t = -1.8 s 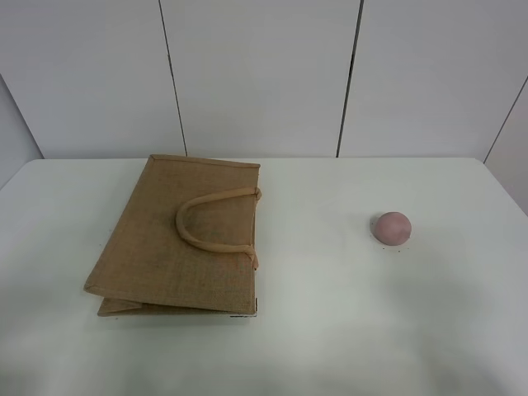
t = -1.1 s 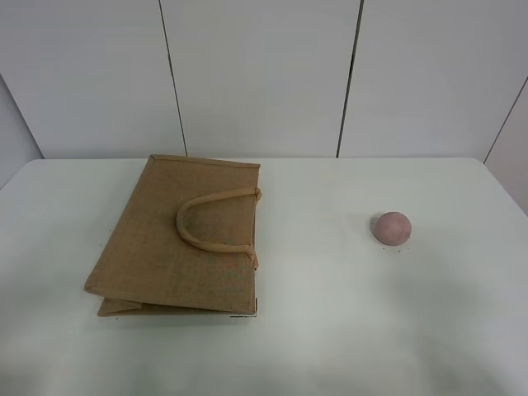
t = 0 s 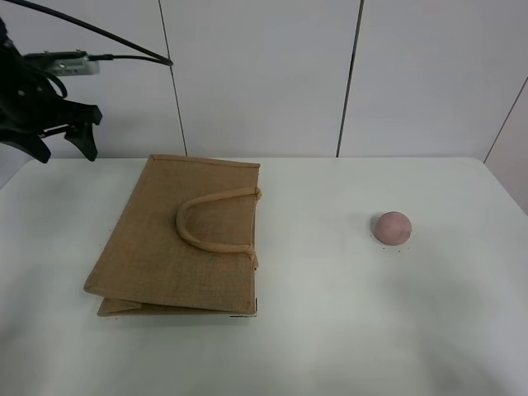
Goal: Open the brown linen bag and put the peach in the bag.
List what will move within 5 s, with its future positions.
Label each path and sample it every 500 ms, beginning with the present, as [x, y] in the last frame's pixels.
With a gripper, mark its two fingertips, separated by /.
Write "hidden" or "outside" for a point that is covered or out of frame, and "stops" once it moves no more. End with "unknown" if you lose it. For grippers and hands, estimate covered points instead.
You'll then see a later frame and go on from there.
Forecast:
brown linen bag: [184, 237] [184, 237] [184, 237] [184, 237] [184, 237] [184, 235] [184, 234] [185, 231] [192, 220] [199, 209] [200, 205]
left gripper: [45, 163]/[92, 161] [133, 194]/[174, 194] [145, 203]/[185, 203] [156, 212]/[195, 212] [167, 220]/[205, 220] [167, 203]/[194, 204] [167, 187]/[183, 188] [165, 163]/[171, 164] [152, 109]/[158, 111] [138, 56]/[145, 59] [134, 41]/[141, 44]

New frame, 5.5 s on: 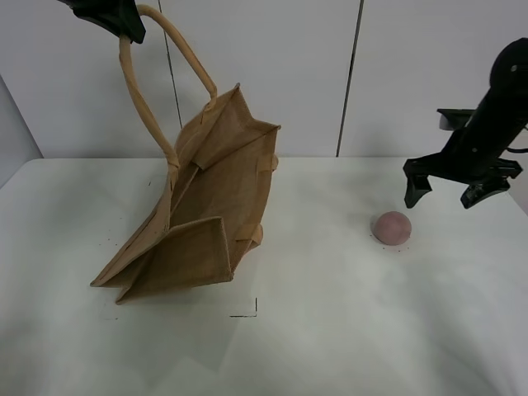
brown linen bag: [200, 205] [200, 205] [200, 205] [200, 205] [200, 205] [200, 205] [200, 205] [200, 205] [188, 206] [192, 208] [193, 209]
pink peach: [393, 229] [393, 229] [393, 229] [395, 219] [405, 161] [338, 121] [244, 137] [218, 185] [199, 197] [183, 212] [182, 214]
right gripper: [408, 208]/[465, 208] [384, 225]/[434, 222] [375, 234]/[415, 230] [384, 222]/[406, 218] [399, 163]/[410, 156] [332, 124]/[344, 116] [238, 139]/[248, 133] [212, 189]/[221, 183] [192, 201]/[200, 194] [182, 196]/[202, 188] [235, 184]/[275, 169]

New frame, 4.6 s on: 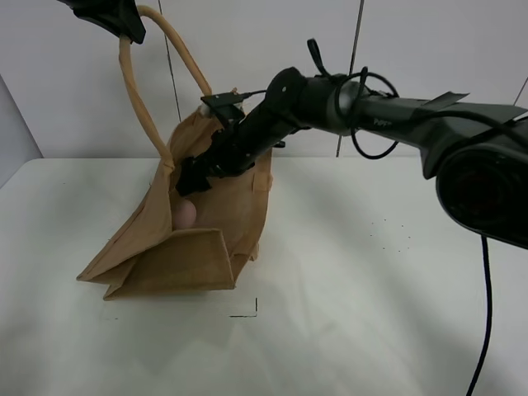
brown linen bag: [192, 209] [193, 209] [193, 210] [193, 210] [193, 210] [193, 210] [193, 210] [195, 220] [196, 232] [196, 238] [197, 238]
left gripper: [134, 41]/[141, 44] [134, 41]/[141, 44] [134, 41]/[141, 44] [134, 41]/[141, 44] [134, 41]/[141, 44] [134, 41]/[141, 44] [134, 41]/[141, 44] [151, 69]/[158, 71] [186, 141]/[193, 143] [203, 193]/[220, 194] [181, 191]/[214, 194]
right gripper: [181, 196]/[203, 187] [243, 183]/[285, 167] [318, 169]/[366, 159] [391, 162]/[443, 160] [445, 216]/[514, 214] [504, 324]/[526, 323] outside outside outside outside outside

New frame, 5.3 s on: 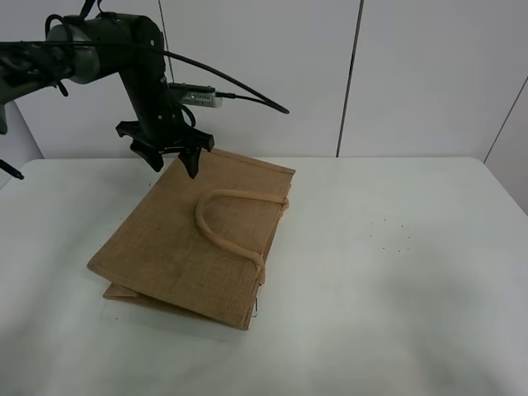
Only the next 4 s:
left gripper: [158, 172]/[193, 178] [99, 169]/[136, 169] [54, 175]/[98, 175] [6, 252]/[20, 249] outside outside outside outside outside

